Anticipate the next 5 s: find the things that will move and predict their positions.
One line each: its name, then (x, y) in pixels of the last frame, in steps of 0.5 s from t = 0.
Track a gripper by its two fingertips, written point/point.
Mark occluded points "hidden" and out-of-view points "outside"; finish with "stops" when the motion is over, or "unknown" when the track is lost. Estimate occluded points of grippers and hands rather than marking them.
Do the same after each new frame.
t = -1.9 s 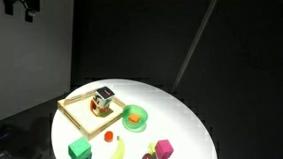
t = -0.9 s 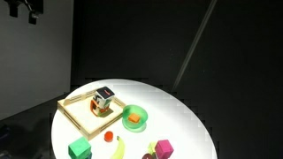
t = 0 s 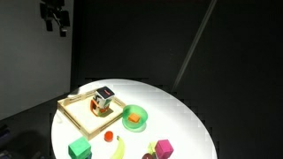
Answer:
gripper: (62, 37)/(50, 32) (73, 46)/(64, 40) (78, 56)/(72, 50) (76, 60)/(70, 54) (76, 60)/(71, 54) (79, 67)/(75, 59) (75, 82)/(72, 72) (76, 99)/(75, 87) (75, 116)/(75, 101) (74, 119)/(75, 104) (75, 122)/(74, 106)

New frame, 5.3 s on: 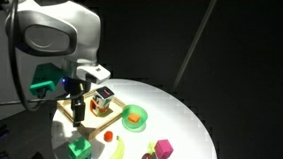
green cube: (80, 149) (80, 149) (80, 149) (80, 149) (80, 149) (79, 149) (79, 148) (78, 148) (85, 136) (96, 122) (107, 113)
gripper: (75, 127)/(73, 110) (75, 137)/(70, 119) (78, 148)/(72, 129) (79, 156)/(72, 137) (80, 157)/(72, 139) outside/(72, 142) outside/(73, 148) (74, 157)/(71, 144) (80, 144)/(78, 132) (93, 128)/(91, 118) (104, 117)/(102, 109)

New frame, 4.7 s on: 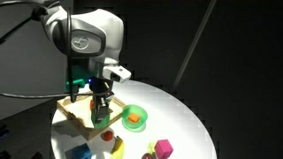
green cube: (100, 118) (110, 111) (119, 108) (125, 109) (131, 111) (136, 113) (135, 115) stops
gripper: (97, 123)/(95, 115) (107, 115)/(106, 107) (117, 111)/(116, 104) (125, 111)/(125, 105) (131, 110)/(130, 105) (134, 115)/(133, 110) (135, 117)/(134, 110) (135, 116)/(134, 107) (135, 108)/(134, 100) (129, 98)/(127, 90) (117, 94)/(113, 85)

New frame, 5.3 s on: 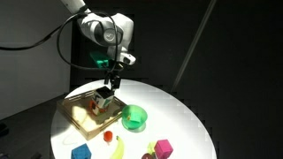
black and white soft cube: (103, 97) (103, 97) (103, 97) (103, 97) (103, 97) (105, 99) (105, 99) (107, 97) (112, 97) (118, 103) (124, 110)
gripper: (111, 94)/(106, 85) (106, 94)/(99, 86) (105, 96)/(97, 88) (105, 97)/(96, 89) (104, 98)/(96, 90) (102, 99)/(97, 95) (100, 98)/(99, 97) (101, 94)/(100, 94) (105, 93)/(105, 92) (111, 98)/(111, 97) (117, 105)/(117, 105)

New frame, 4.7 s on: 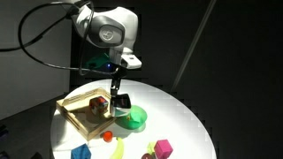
black and white soft cube: (120, 105) (126, 113) (131, 123) (135, 134) (135, 148) (134, 157) (135, 157) (137, 157) (138, 157) (138, 157) hidden
gripper: (113, 101)/(113, 100) (118, 107)/(119, 107) (123, 116)/(123, 115) (127, 127)/(127, 126) (125, 141)/(126, 140) (123, 153)/(124, 152) (125, 157)/(126, 156) (127, 157)/(127, 156) outside outside outside/(130, 157)

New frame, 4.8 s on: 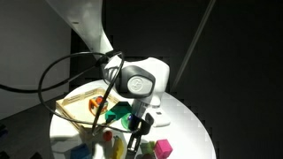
gripper: outside outside/(131, 151) (129, 148)/(132, 133) (127, 131)/(127, 117) (116, 119)/(111, 106) (107, 113)/(97, 101) (102, 110)/(90, 100) (102, 110)/(90, 100) (101, 111)/(88, 101) (102, 118)/(88, 108) (106, 125)/(91, 115)

